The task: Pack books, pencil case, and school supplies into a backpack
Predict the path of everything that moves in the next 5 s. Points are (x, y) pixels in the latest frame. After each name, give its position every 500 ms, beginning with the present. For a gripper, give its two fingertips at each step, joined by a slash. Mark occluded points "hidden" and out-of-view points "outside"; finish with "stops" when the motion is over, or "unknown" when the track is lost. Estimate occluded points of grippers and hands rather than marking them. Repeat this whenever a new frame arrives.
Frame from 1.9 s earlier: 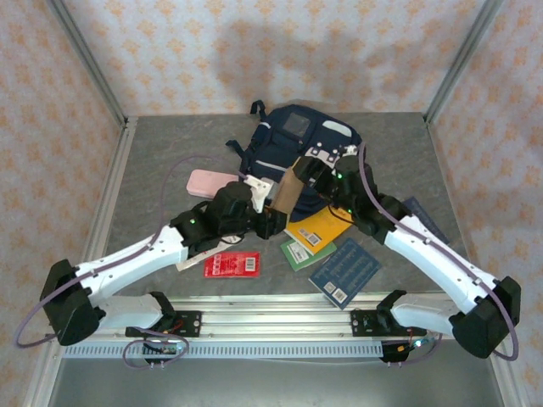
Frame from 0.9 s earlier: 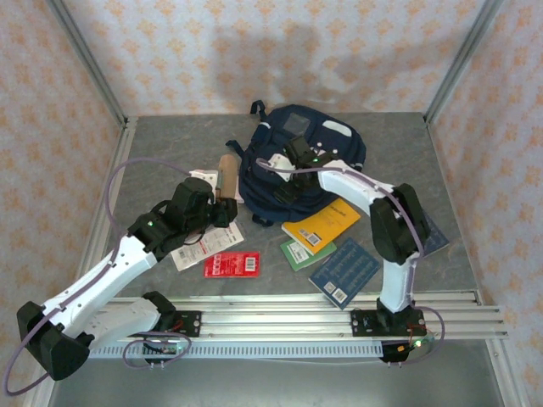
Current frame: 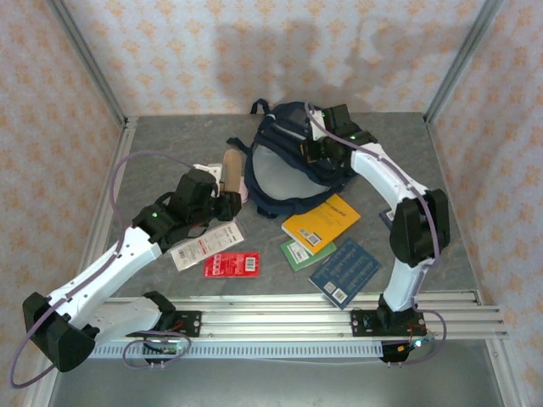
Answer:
navy backpack: (299, 159) (308, 159) (315, 160) (307, 159) (298, 157) (304, 159) (316, 162) (328, 166) stops
tan cylindrical case: (232, 176) (237, 171) (244, 162) hidden hidden hidden hidden hidden hidden hidden hidden
robot's left gripper: (234, 200)/(243, 201) (235, 194)/(244, 196) (248, 185)/(256, 185) (277, 163)/(284, 161) (321, 172)/(335, 167) (293, 167)/(311, 159) (259, 170)/(279, 163) (223, 178)/(247, 169) (173, 249)/(189, 231) (178, 251)/(191, 236) (180, 259)/(193, 243)
robot's right gripper: (298, 149)/(298, 149) (307, 129)/(307, 129) (301, 136)/(301, 136) (304, 133)/(304, 133) (300, 126)/(300, 126) (301, 134)/(301, 134) (312, 133)/(312, 133) (297, 144)/(312, 142) (241, 203)/(253, 197) (230, 226)/(241, 222) (227, 233)/(239, 229)

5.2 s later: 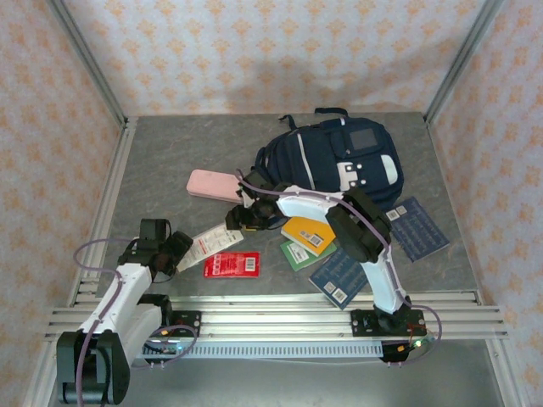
navy backpack: (328, 166) (328, 166) (328, 166) (328, 166) (328, 166) (328, 166) (328, 166) (328, 166) (330, 166) (328, 170) (326, 177)
white stationery packet: (206, 245) (221, 226) (238, 205) (250, 194) (259, 196) (262, 196) (238, 195) (222, 195) (221, 194) (224, 187) (234, 172)
robot's left gripper: (181, 259)/(193, 243) (181, 258)/(193, 243) (186, 234)/(202, 217) (222, 212)/(236, 204) (238, 203)/(242, 200) (244, 204)/(245, 203) (232, 202)/(232, 202) (217, 197)/(218, 197) (221, 198)/(222, 197) (217, 187)/(218, 186) (234, 173)/(235, 173)
robot's right gripper: (225, 234)/(238, 231) (220, 240)/(224, 241) (244, 212)/(245, 212) (269, 194)/(269, 194) (284, 202)/(284, 202) (286, 198)/(287, 198) (292, 180)/(306, 180) (283, 164)/(306, 160) (289, 163)/(290, 163) (297, 157)/(297, 157) (298, 158)/(298, 158)

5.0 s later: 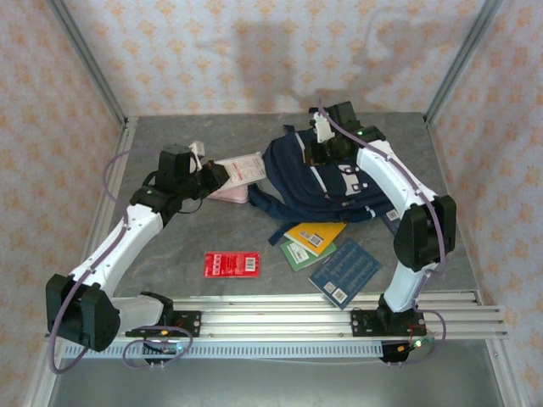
white stationery packet: (234, 172) (259, 171) (274, 174) (274, 174) (274, 174) (286, 172) (298, 175) (310, 177) hidden hidden hidden
robot's left gripper: (232, 175)/(233, 174) (258, 174)/(258, 174) (276, 177)/(277, 176) (277, 176)/(277, 176) (276, 177)/(276, 177) (280, 175)/(281, 175) (315, 163)/(315, 163) (322, 174)/(335, 166) (267, 175)/(283, 167) (225, 224)/(243, 218) (211, 260)/(227, 254)
robot's right gripper: (299, 158)/(299, 158) (299, 155)/(300, 155) (287, 156)/(298, 151) (280, 173)/(291, 167) (288, 167)/(288, 167) (302, 142)/(302, 142) (301, 144)/(301, 144) (299, 140)/(299, 140) (292, 138)/(292, 138) (276, 171)/(287, 166) (255, 260)/(264, 257)

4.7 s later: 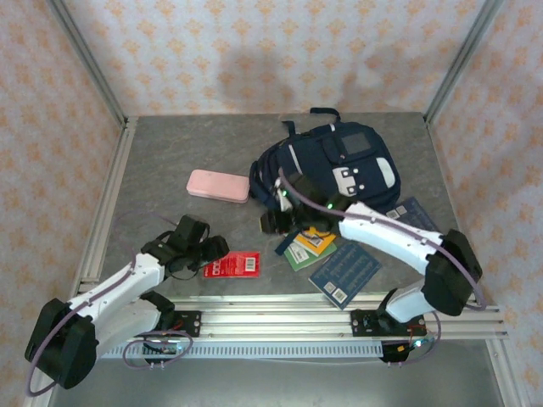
red stationery packet: (232, 265) (232, 264) (231, 262) (235, 254) (249, 235) (263, 217) (264, 222) (258, 221) (236, 214) (214, 210) (208, 212)
robot's left gripper: (213, 258)/(229, 251) (211, 261)/(226, 255) (211, 259)/(226, 253) (212, 258)/(225, 252) (213, 244)/(233, 237) (233, 228)/(245, 228) (245, 225)/(247, 226) (249, 228)/(249, 228) (225, 217)/(225, 217) (208, 214)/(208, 214) (207, 214)/(208, 214)
robot's right gripper: (259, 231)/(268, 226) (249, 263)/(259, 261) (246, 267)/(257, 267) (239, 260)/(240, 260) (262, 234)/(262, 234) (279, 227)/(279, 227) (281, 232)/(281, 231) (281, 229)/(283, 226) (300, 192)/(317, 186) (279, 173)/(297, 166) (276, 183)/(294, 174)

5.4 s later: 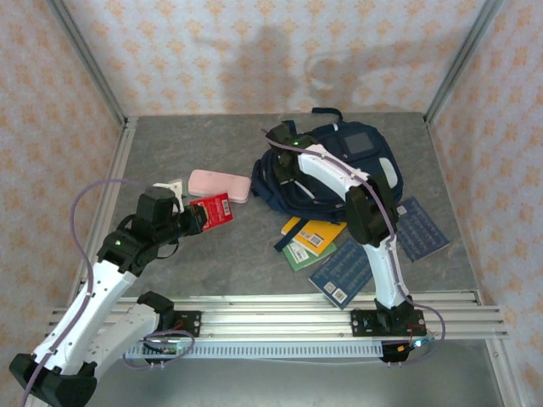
navy backpack: (329, 171) (321, 172) (320, 172) (319, 172) (317, 171) (317, 170) (325, 169) (336, 168) (338, 171) stops
red stationery packet: (210, 213) (224, 203) (262, 183) (295, 166) hidden hidden hidden hidden hidden hidden hidden
robot's left gripper: (209, 214)/(209, 214) (224, 202)/(225, 202) (257, 168)/(258, 168) (307, 161)/(307, 160) (324, 169)/(337, 162) (291, 160)/(307, 152) (241, 163)/(258, 154) (214, 176)/(239, 157) (212, 188)/(229, 166) (212, 193)/(228, 172) (212, 194)/(228, 173)
robot's right gripper: (283, 178)/(283, 178) (300, 149)/(300, 149) (314, 147)/(314, 147) (310, 144)/(310, 144) (310, 141)/(310, 141) (314, 140)/(314, 140) (318, 136)/(318, 136) (318, 137)/(318, 137) (314, 147)/(314, 147) stops

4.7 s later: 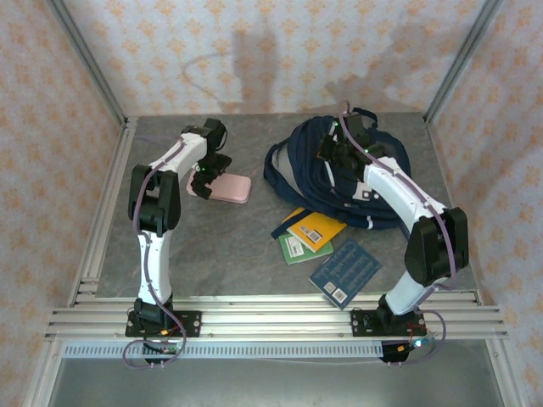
navy backpack: (339, 172) (339, 172) (339, 172) (339, 172) (338, 173) (335, 175) (328, 177) (319, 178) (315, 177) stops
pink pencil case: (219, 186) (219, 186) (219, 186) (219, 186) (219, 186) (218, 187) (216, 178) (241, 173) (274, 177) (286, 175) (297, 174)
robot's left gripper: (212, 194)/(228, 173) (212, 194)/(228, 173) (213, 195)/(228, 173) (214, 197)/(226, 173) (216, 196)/(228, 173) (217, 196)/(229, 175) (213, 195)/(225, 173) (232, 184)/(249, 162) (274, 181)/(294, 163) (297, 177)/(319, 158) (269, 172)/(292, 154)

